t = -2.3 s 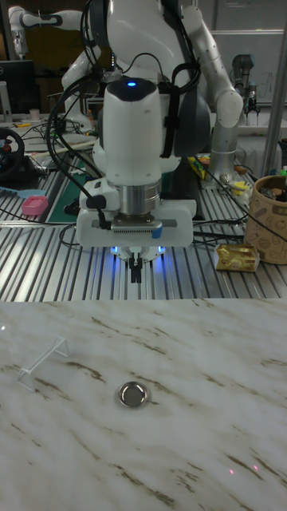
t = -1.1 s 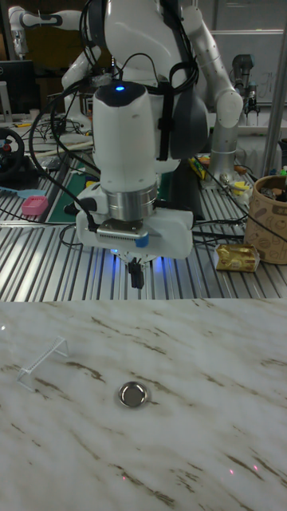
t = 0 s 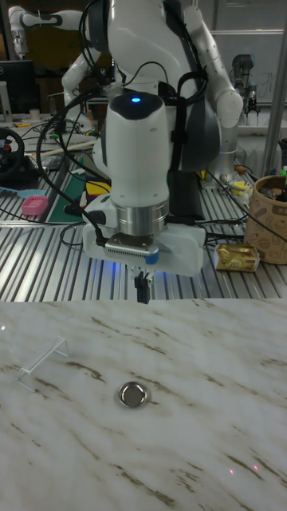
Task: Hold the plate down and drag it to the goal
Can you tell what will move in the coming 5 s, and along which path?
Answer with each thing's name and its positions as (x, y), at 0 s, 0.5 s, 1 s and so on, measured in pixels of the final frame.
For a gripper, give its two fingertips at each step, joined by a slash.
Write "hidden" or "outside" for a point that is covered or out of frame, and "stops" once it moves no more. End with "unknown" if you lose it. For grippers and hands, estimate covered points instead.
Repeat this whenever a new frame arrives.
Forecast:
robot gripper: (140, 302)/(146, 303) (143, 303)/(148, 304) (144, 305)/(149, 307) (142, 309)/(148, 310) (140, 312)/(146, 313) (134, 323)/(139, 324) (133, 337)/(138, 338) (136, 351)/(141, 352) (139, 364)/(144, 366) (138, 370)/(143, 372) (136, 378)/(141, 380)

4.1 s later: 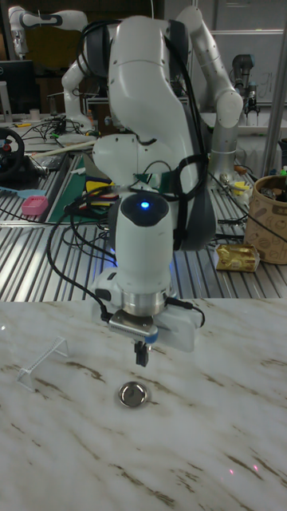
robot gripper: (139, 364)/(144, 366) (138, 372)/(143, 373) (136, 380)/(141, 381) (135, 386)/(139, 387) (134, 390)/(138, 391) (132, 394)/(137, 395) (130, 395)/(135, 397) (126, 396)/(131, 397) (124, 396)/(129, 397) stops

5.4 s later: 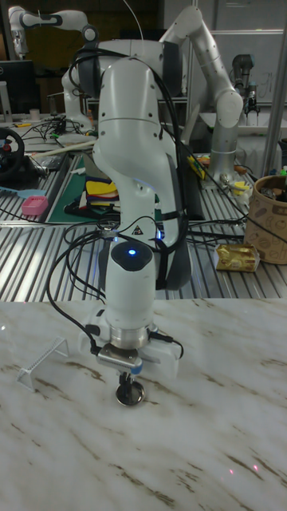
small round metal plate: (130, 393) (130, 393) (130, 393) (130, 393) (130, 393) (130, 393) (129, 393) (129, 393) (128, 393) (127, 392) (118, 390)
robot gripper: (122, 394)/(127, 396) (123, 394)/(128, 396) (124, 394)/(128, 396) (124, 394)/(128, 396) (123, 394)/(127, 396) (123, 394)/(127, 396) (122, 394)/(126, 396) (122, 393)/(126, 396) (121, 393)/(125, 395) (119, 392)/(123, 394) (111, 390)/(115, 392)

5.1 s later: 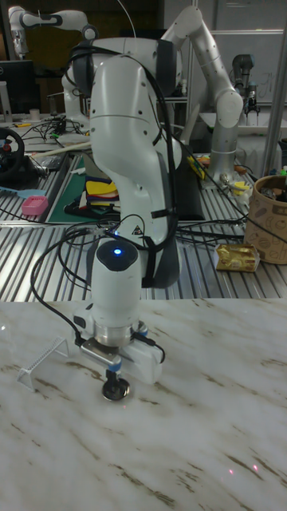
small round metal plate: (116, 389) (106, 387) (96, 384) (86, 380) (80, 378) (75, 376) (70, 375) (65, 374) stops
robot gripper: (109, 390)/(113, 392) (100, 387)/(104, 389) (90, 384)/(94, 386) (78, 380)/(82, 383) (71, 378)/(75, 381) (66, 377)/(70, 379) (60, 375)/(64, 377) (54, 375)/(58, 378) (58, 374)/(62, 376) (63, 373)/(67, 375) (68, 373)/(72, 375)

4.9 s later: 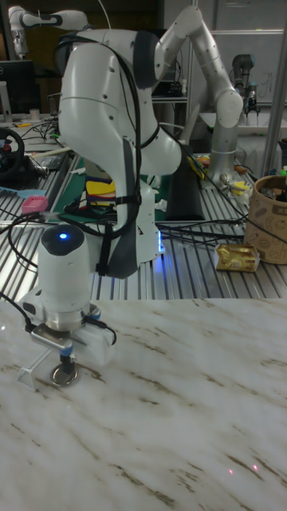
small round metal plate: (64, 375) (63, 375) (63, 375) (63, 375) (63, 375) (60, 373) (55, 371) (51, 369) (50, 368) stops
robot gripper: (66, 372)/(70, 374) (72, 375)/(76, 378) (78, 379)/(82, 381) (80, 381)/(84, 383) (80, 382)/(84, 384) (75, 379)/(79, 381) (70, 377)/(74, 379) (65, 375)/(69, 377) (64, 374)/(68, 376) stops

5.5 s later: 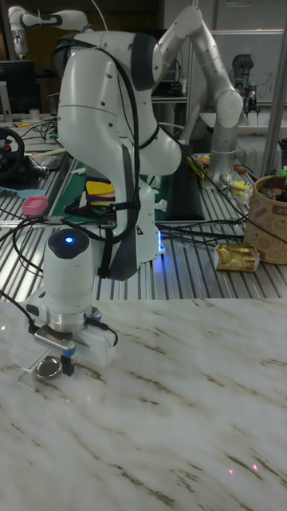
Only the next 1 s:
robot gripper: (66, 373)/(70, 375) (76, 363)/(81, 366) (87, 353)/(91, 356)

